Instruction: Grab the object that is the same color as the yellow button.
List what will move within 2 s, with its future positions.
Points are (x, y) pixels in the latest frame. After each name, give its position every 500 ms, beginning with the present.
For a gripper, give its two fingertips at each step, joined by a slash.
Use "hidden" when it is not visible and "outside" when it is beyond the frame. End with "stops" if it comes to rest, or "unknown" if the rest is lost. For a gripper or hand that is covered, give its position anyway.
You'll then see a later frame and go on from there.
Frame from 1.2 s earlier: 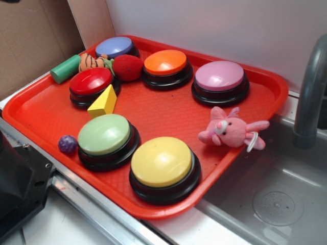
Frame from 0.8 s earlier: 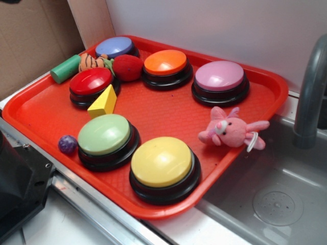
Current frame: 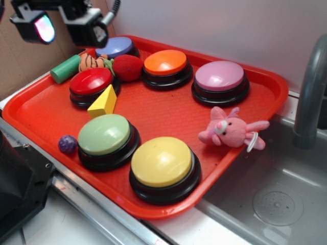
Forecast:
robot's right gripper: (52, 43)/(93, 45) (75, 77)/(115, 76) (87, 101)/(125, 99) (87, 111)/(124, 110) (91, 119)/(127, 117)

